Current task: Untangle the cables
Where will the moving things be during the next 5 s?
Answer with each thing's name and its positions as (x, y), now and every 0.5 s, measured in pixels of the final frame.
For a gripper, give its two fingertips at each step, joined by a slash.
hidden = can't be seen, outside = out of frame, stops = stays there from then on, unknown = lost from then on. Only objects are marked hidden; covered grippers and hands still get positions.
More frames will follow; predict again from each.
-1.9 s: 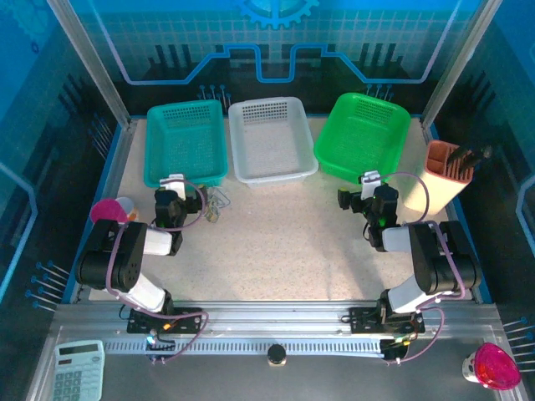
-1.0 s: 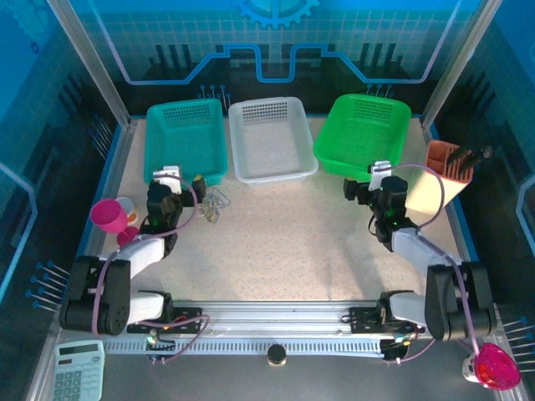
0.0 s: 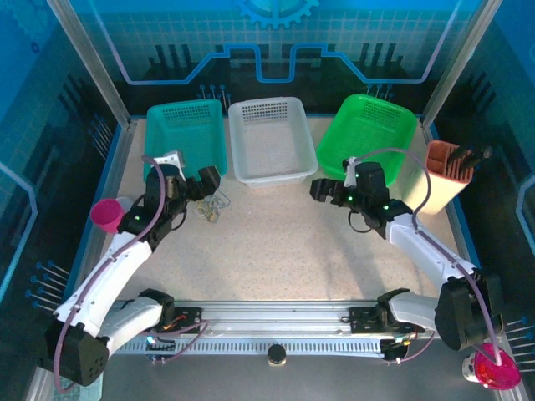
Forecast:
short yellow cable: (210, 210) hidden hidden hidden hidden (246, 223) hidden (290, 238) (289, 237) (282, 238) (277, 239)
thin blue cable: (217, 201) (217, 201) (217, 202) hidden hidden hidden hidden (298, 226) (297, 226) (293, 228) (289, 230)
bundle of yellow, white and grey cables: (211, 208) (211, 208) (212, 208) (215, 210) (230, 214) (245, 217) hidden (303, 231) (303, 231) (298, 234) (293, 236)
robot's left gripper: (185, 180)/(212, 171) (185, 209)/(212, 200) (193, 202)/(220, 197) (209, 199)/(236, 195) (239, 225)/(266, 227) (231, 210)/(259, 209) (230, 213)/(257, 215) (282, 221)/(309, 229) (257, 203)/(286, 205) (246, 216)/(274, 210) (242, 224)/(268, 215)
robot's right gripper: (314, 186)/(339, 189) (317, 187)/(338, 194) (314, 193)/(338, 193) (319, 192)/(344, 192) (320, 188)/(345, 189) (318, 189)/(343, 190) (316, 192)/(341, 194) (315, 192)/(340, 193) (310, 197)/(332, 199) (295, 223)/(314, 225) (282, 214)/(300, 215)

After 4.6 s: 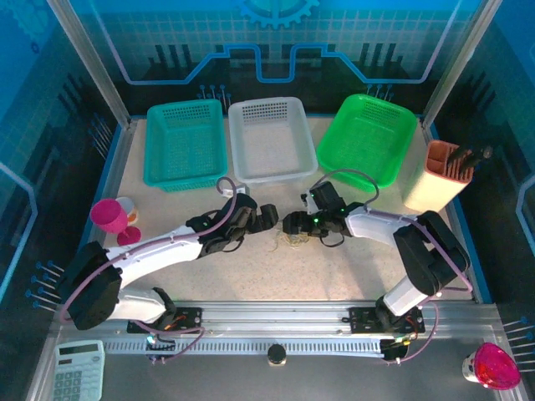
short yellow cable: (279, 239) (276, 239) (276, 239) hidden hidden hidden hidden (290, 189) hidden hidden hidden
robot's left gripper: (245, 219)/(271, 212) (245, 229)/(267, 221) (256, 249)/(269, 249) (258, 253)/(268, 253) (265, 253)/(266, 253) (273, 233)/(273, 233) (269, 208)/(270, 208) (277, 191)/(277, 191) (267, 156)/(267, 156) (195, 128)/(195, 128) (175, 139)/(175, 139)
robot's right gripper: (285, 228)/(303, 230) (284, 213)/(302, 213) (288, 219)/(303, 219) (287, 221)/(301, 221) (287, 222)/(301, 222) (284, 223)/(298, 223) (287, 228)/(302, 230) (288, 229)/(303, 230) (288, 229)/(303, 230) (286, 221)/(305, 222) (289, 218)/(309, 217)

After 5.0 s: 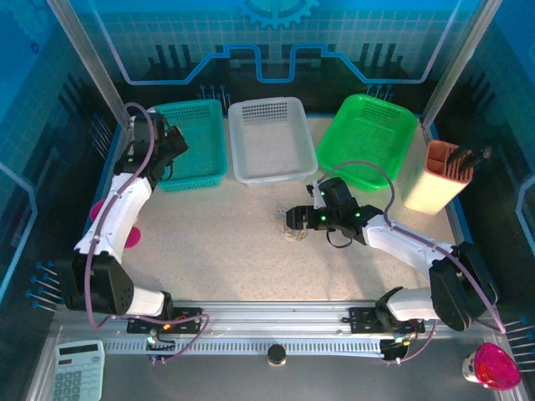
thin blue cable: (290, 221) (290, 221) (290, 221) (289, 221) (286, 221) (285, 221) (284, 221) (284, 221) (284, 220) (281, 220) (279, 219)
bundle of yellow, white and grey cables: (293, 228) (293, 228) (293, 228) (293, 228) (290, 229) (288, 229) (288, 229) (288, 229) (287, 228) (283, 226) (279, 223)
robot's left gripper: (175, 139)/(175, 139) (164, 140)/(188, 126) (209, 162)/(234, 153) (224, 225)/(248, 216) (228, 224)/(251, 214) (234, 223)/(257, 213) (264, 208)/(278, 206) (268, 209)/(277, 208) (273, 208)/(273, 208) (273, 192)/(274, 192) (270, 199)/(270, 199)
robot's right gripper: (289, 218)/(309, 217) (292, 217)/(312, 216) (296, 215)/(314, 214) (296, 222)/(306, 222) (277, 219)/(282, 219) (285, 214)/(292, 213) (295, 224)/(303, 223) (295, 223)/(307, 221) (294, 221)/(308, 220) (293, 220)/(308, 219) (295, 212)/(311, 210)

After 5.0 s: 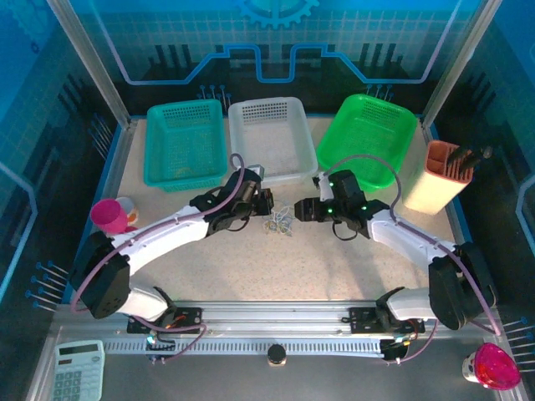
thin blue cable: (279, 219) (280, 220) (282, 221) (281, 222) (281, 223) (281, 223) (284, 225) (287, 225) (287, 219) (286, 213) (281, 198)
bundle of yellow, white and grey cables: (278, 223) (281, 224) (283, 225) (283, 226) (282, 227) (281, 228) (284, 234) (287, 237) (287, 232) (286, 226) (281, 214)
robot's left gripper: (270, 199)/(270, 199) (275, 200)/(276, 200) (280, 201)/(280, 201) (281, 202)/(281, 202) (281, 203)/(281, 203) (282, 204)/(282, 204) (262, 199)/(284, 199) (250, 207)/(275, 208) (262, 215)/(287, 218) (267, 210)/(287, 213) (264, 216)/(284, 219)
robot's right gripper: (296, 210)/(312, 208) (293, 200)/(305, 198) (287, 201)/(298, 196) (289, 211)/(299, 205) (286, 213)/(297, 206) (286, 208)/(289, 206) (289, 203)/(289, 203) (290, 197)/(291, 197) (284, 188)/(284, 188) (281, 180)/(281, 180) (277, 153)/(277, 153)

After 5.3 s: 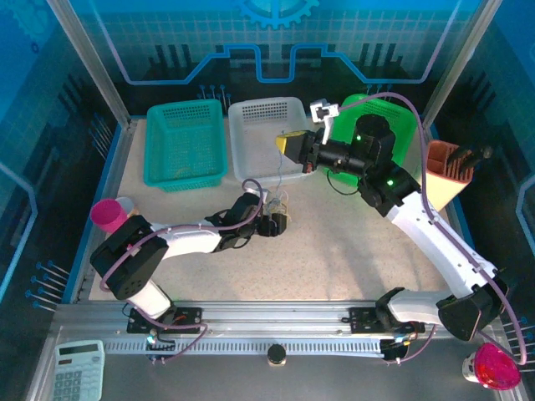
thin blue cable: (278, 189) (278, 205) (276, 209) (275, 184) (290, 149) (321, 116) (319, 119) (331, 102) (293, 110) (270, 156) (275, 153)
bundle of yellow, white and grey cables: (278, 207) (279, 223) (278, 231) (268, 238) (264, 241) (264, 241) (261, 243) stops
robot's left gripper: (263, 217)/(283, 220) (251, 212)/(275, 217) (266, 198)/(288, 204) (272, 214)/(280, 216) (269, 218)/(277, 220) (268, 218)/(278, 220) (268, 199)/(293, 203) (253, 189)/(280, 190) (232, 196)/(259, 193) (224, 200)/(251, 196) (225, 202)/(251, 197)
robot's right gripper: (277, 140)/(278, 140) (277, 149)/(277, 149) (275, 155)/(275, 155) (277, 120)/(277, 120) (326, 57)/(327, 57) (360, 26)/(360, 26) (367, 22)/(367, 22) (351, 15)/(351, 16) (313, 22)/(314, 22) (267, 113)/(277, 114) (278, 128)/(297, 126)

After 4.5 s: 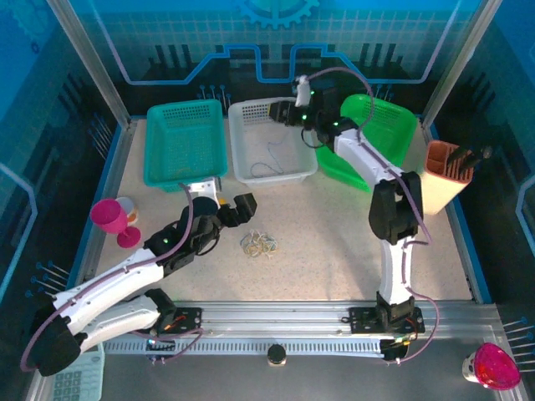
bundle of yellow, white and grey cables: (259, 244) (259, 244) (259, 244) (257, 244) (264, 226) (267, 224) stops
robot's left gripper: (224, 200)/(251, 196) (225, 202)/(251, 197) (217, 217)/(242, 206) (216, 222)/(239, 209) (220, 230)/(245, 220) (231, 229)/(251, 222) (236, 226)/(254, 217) (244, 225)/(256, 221) (257, 221)/(267, 220) (260, 223)/(267, 223) (264, 219)/(264, 219)
robot's right gripper: (269, 109)/(277, 110) (278, 127)/(296, 125) (272, 205)/(287, 198) (260, 253)/(275, 240) (270, 229)/(279, 223) (275, 226)/(279, 224) stops

